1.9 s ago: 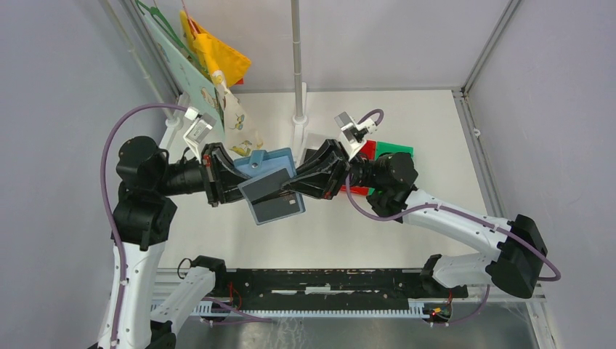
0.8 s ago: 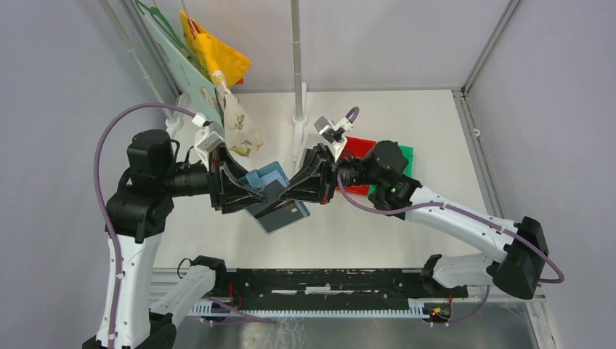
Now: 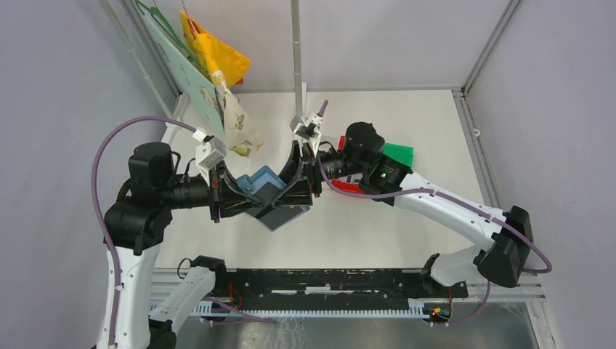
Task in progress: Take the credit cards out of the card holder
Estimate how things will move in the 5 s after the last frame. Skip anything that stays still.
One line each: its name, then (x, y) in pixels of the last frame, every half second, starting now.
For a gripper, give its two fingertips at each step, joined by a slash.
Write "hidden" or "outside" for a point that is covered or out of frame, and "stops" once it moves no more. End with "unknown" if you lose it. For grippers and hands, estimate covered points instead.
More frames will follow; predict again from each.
blue card holder: (272, 198) (270, 191) (270, 186) (270, 184) (271, 177) (270, 165) (273, 172) (277, 180) (279, 186) (276, 181) (274, 174)
first black credit card: (266, 199) (264, 190) (264, 184) (265, 180) (266, 174) (265, 164) (266, 172) (267, 179) (268, 185) (267, 181) (267, 175)
second black credit card: (282, 213) (282, 207) (283, 202) (283, 199) (285, 190) (282, 177) (286, 184) (290, 193) (292, 199) (290, 193) (288, 185)
robot's left gripper: (264, 200)/(264, 200) (265, 186)/(267, 192) (267, 187)/(269, 193) (268, 188)/(268, 188) (269, 182)/(269, 182) (266, 171)/(267, 171) (271, 186)/(271, 186) (270, 183)/(271, 189) (269, 184)/(270, 186) (267, 178)/(268, 179) (266, 168)/(267, 169)
robot's right gripper: (272, 203)/(270, 190) (279, 199)/(279, 197) (278, 196)/(278, 194) (280, 201)/(279, 194) (292, 180)/(294, 163) (300, 172)/(303, 158) (285, 171)/(284, 155) (276, 170)/(276, 170) (277, 173)/(277, 173) (297, 155)/(298, 142) (299, 173)/(297, 163)

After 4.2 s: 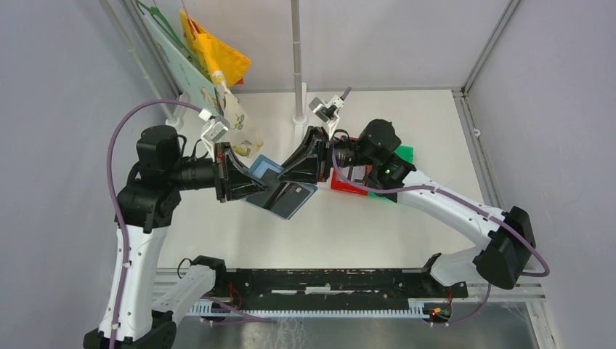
blue card holder: (278, 186) (276, 179) (273, 172) (272, 168) (272, 170) (273, 171) (273, 172) (271, 170) (271, 165) (264, 161) (261, 165)
first black credit card: (268, 186) (267, 179) (267, 172) (268, 170) (270, 172) (272, 174) (273, 175) (272, 174) (281, 172) (300, 151) (312, 148)
second black credit card: (292, 199) (289, 191) (287, 183) (286, 179) (287, 181) (288, 182) (288, 183) (286, 181) (286, 175) (277, 170) (274, 174)
robot's left gripper: (269, 185)/(269, 186) (266, 172)/(267, 173) (266, 167)/(267, 168) (270, 167)/(270, 168) (272, 169)/(272, 170) (272, 171)/(272, 172) (271, 171)/(272, 172) (270, 170)/(271, 171) (270, 167)/(270, 168) (257, 156)/(259, 157) (258, 165)/(260, 166)
robot's right gripper: (277, 176)/(276, 171) (311, 151)/(312, 138) (289, 182)/(287, 173) (279, 186)/(277, 179) (277, 184)/(273, 178) (278, 182)/(277, 181) (281, 183)/(281, 183) (277, 182)/(275, 181) (280, 182)/(280, 182) (310, 165)/(310, 165) (313, 150)/(313, 150)

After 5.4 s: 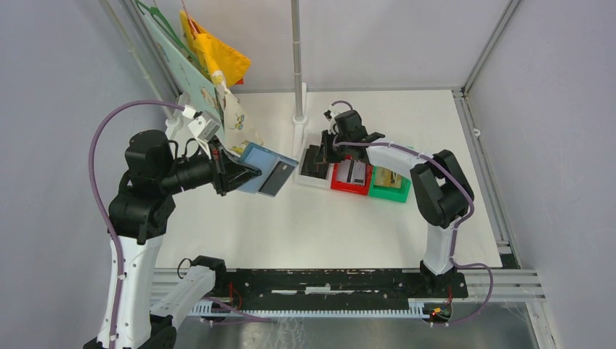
blue card holder: (265, 170) (267, 171) (269, 170) (272, 164) (274, 161) (277, 171) (282, 200) (270, 215) (258, 215) (261, 208) (263, 202)
second black credit card: (276, 178) (280, 180) (281, 179) (284, 172) (288, 169) (291, 177) (294, 199) (283, 210) (272, 207) (273, 199) (274, 194)
robot's left gripper: (260, 168)/(261, 170) (262, 171)/(263, 173) (262, 171)/(263, 172) (263, 157)/(264, 159) (266, 155)/(266, 156) (263, 156)/(267, 162) (247, 161)/(261, 187) (262, 189)/(266, 212) (263, 211)/(264, 216) (266, 196)/(266, 198) (267, 188)/(267, 191)
robot's right gripper: (316, 161)/(316, 161) (313, 156)/(315, 156) (312, 138)/(328, 137) (318, 170)/(326, 162) (299, 178)/(297, 164) (290, 173)/(290, 173) (293, 191)/(293, 191) (284, 207)/(284, 206) (267, 211)/(267, 210) (283, 208)/(285, 191) (288, 199)/(285, 187)

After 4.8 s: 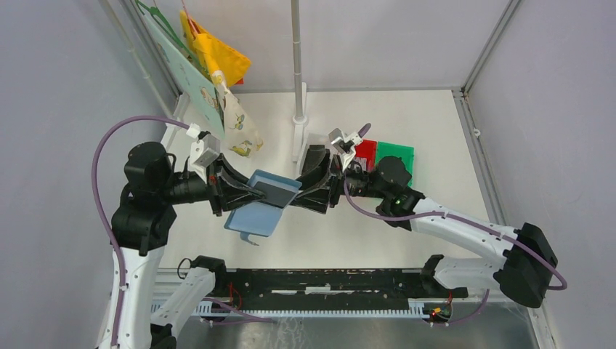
blue card holder: (263, 203) (264, 201) (264, 202) (265, 203) (270, 211) (276, 219) (279, 215) (281, 208) (281, 203) (280, 203) (280, 211)
second black credit card: (274, 195) (274, 192) (272, 193) (270, 194) (268, 204) (271, 213) (271, 210) (272, 203) (270, 199) (268, 201) (266, 209)
robot's left gripper: (267, 190)/(267, 192) (268, 188)/(268, 190) (269, 185)/(269, 187) (267, 180)/(271, 198) (266, 198)/(269, 214) (266, 207)/(267, 219) (268, 211)/(268, 213) (271, 201)/(271, 203) (270, 202)/(271, 211) (270, 205)/(270, 214) (268, 207)/(268, 213)
robot's right gripper: (288, 200)/(288, 187) (293, 204)/(289, 191) (296, 211)/(290, 191) (279, 200)/(279, 200) (287, 212)/(287, 212) (284, 214)/(284, 214) (280, 212)/(280, 208) (286, 203)/(286, 202) (280, 192)/(280, 192) (282, 200)/(282, 200) (281, 205)/(281, 205)

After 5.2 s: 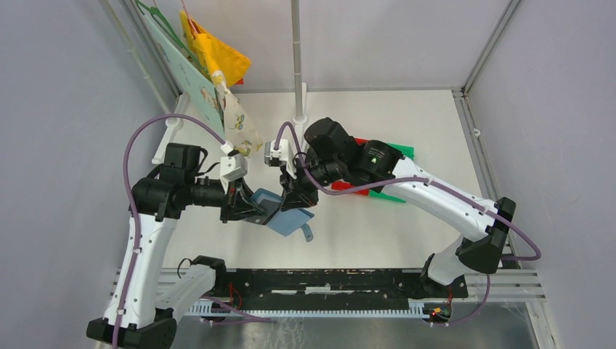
blue card holder: (279, 211) (277, 185) (278, 176) stops
second black credit card: (263, 211) (265, 187) (269, 177) (272, 178) (271, 177) (272, 177) (273, 177) (273, 175) (272, 174) (281, 177) (290, 185)
robot's left gripper: (267, 208)/(267, 212) (267, 184)/(269, 186) (272, 174)/(274, 175) (274, 176)/(275, 177) (274, 173)/(275, 175) stops
robot's right gripper: (280, 208)/(280, 205) (300, 167)/(310, 153) (284, 193)/(287, 185) (282, 192)/(282, 184) (279, 184)/(279, 183) (284, 185)/(284, 185) (288, 188)/(288, 188) (284, 190)/(284, 186) (276, 189)/(276, 189) (288, 191)/(288, 191) (286, 188)/(285, 186)

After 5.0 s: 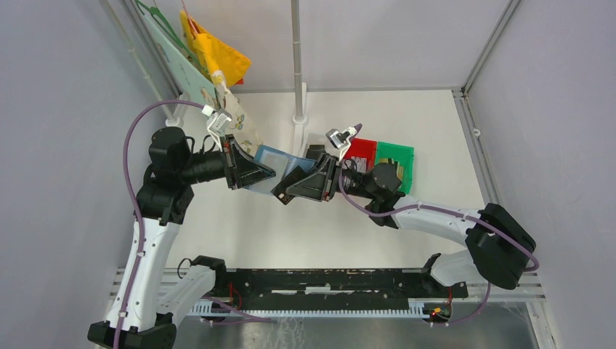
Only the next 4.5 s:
blue card holder: (281, 173) (279, 176) (277, 180) (275, 183) (277, 184) (278, 185) (279, 187) stops
second black credit card: (290, 185) (298, 180) (308, 170) (318, 162) stops
robot's left gripper: (274, 170)/(275, 172) (272, 169)/(273, 171) (266, 172)/(268, 174) (267, 180)/(268, 183) (267, 181)/(269, 184) (268, 182)/(269, 184) (269, 184)/(269, 186) (269, 184)/(269, 187) (264, 178)/(265, 181) (264, 185)/(266, 189)
robot's right gripper: (286, 188)/(286, 186) (295, 184)/(295, 184) (316, 151)/(316, 151) (316, 156)/(316, 156) (311, 145)/(319, 142) (311, 122)/(329, 113) (306, 179)/(309, 163) (291, 192)/(291, 186) (283, 181)/(283, 181) (284, 181)/(284, 181)

